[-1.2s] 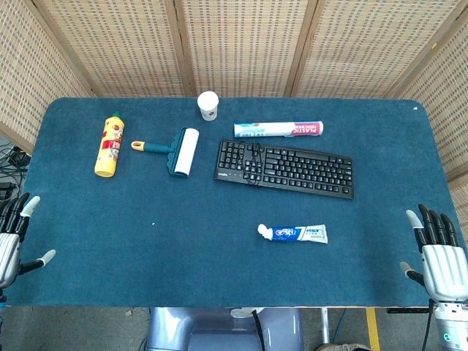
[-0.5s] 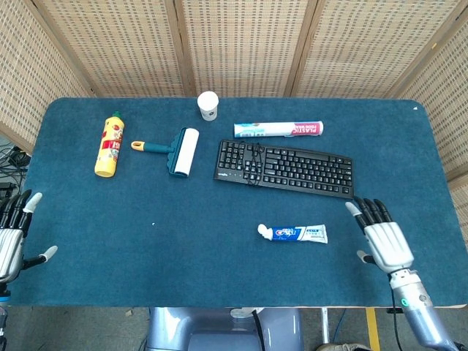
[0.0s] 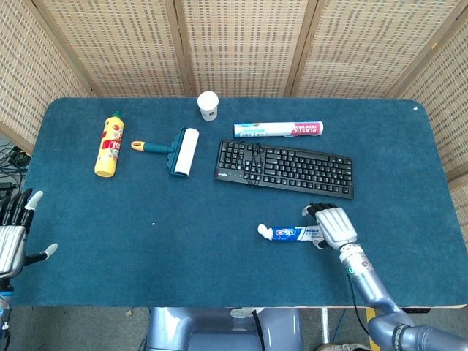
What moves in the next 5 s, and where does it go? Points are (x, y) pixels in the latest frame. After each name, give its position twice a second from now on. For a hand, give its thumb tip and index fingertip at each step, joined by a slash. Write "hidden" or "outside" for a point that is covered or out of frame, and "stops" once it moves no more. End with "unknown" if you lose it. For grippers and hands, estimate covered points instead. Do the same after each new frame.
blue and white toothpaste tube: (295, 234) (295, 234) (294, 234) (291, 233) (282, 225) (260, 207) (243, 203) (230, 199) (219, 197) (212, 199) (210, 200)
left robot hand: (57, 245)/(42, 192) (59, 245)/(44, 193) (59, 246)/(46, 193) (62, 245)/(49, 192) (73, 240)/(60, 186) (119, 213)/(95, 153) (161, 198)/(145, 141) (183, 190)/(172, 138) (200, 186)/(191, 138) (210, 187)/(201, 139) (211, 188)/(202, 141)
right robot hand: (314, 242)/(303, 213) (306, 244)/(296, 222) (301, 242)/(292, 224) (297, 239)/(291, 224) (288, 231)/(282, 216) (268, 214)/(260, 198) (251, 210)/(244, 194) (238, 207)/(230, 190) (227, 205)/(219, 188) (220, 207)/(212, 188) (218, 208)/(209, 188)

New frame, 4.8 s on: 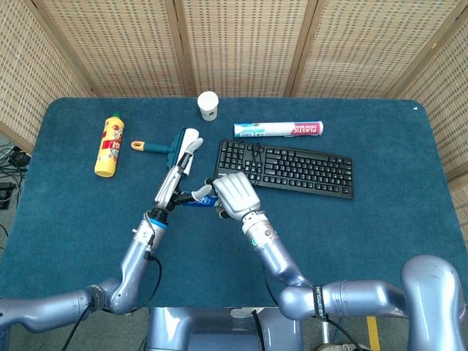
blue and white toothpaste tube: (210, 201) (210, 198) (214, 196) (212, 195) (210, 195) (210, 196) (217, 197) (221, 197) (224, 196) (231, 196) (246, 210)
left robot hand: (211, 186)/(202, 139) (210, 189)/(201, 143) (205, 187)/(196, 144) (201, 185)/(193, 144) (195, 182)/(191, 143) (193, 179)/(190, 143) (197, 179)/(195, 144) (200, 179)/(199, 143) (201, 178)/(199, 143) (186, 178)/(185, 141) (141, 176)/(135, 132)
right robot hand: (218, 208)/(209, 189) (218, 206)/(209, 187) (221, 204)/(213, 186) (220, 203)/(212, 185) (218, 203)/(210, 186) (218, 204)/(209, 187) (217, 205)/(207, 189) (216, 204)/(208, 192) (216, 203)/(212, 194) (223, 202)/(221, 196) (243, 216)/(241, 209)

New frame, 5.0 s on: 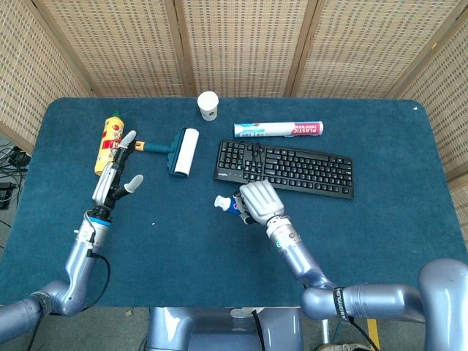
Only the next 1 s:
blue and white toothpaste tube: (246, 210) (238, 223) (239, 224)
left robot hand: (141, 176)/(135, 132) (117, 189)/(102, 141) (110, 205)/(90, 152)
right robot hand: (243, 216)/(241, 209) (243, 236)/(224, 200) (257, 231)/(236, 184)

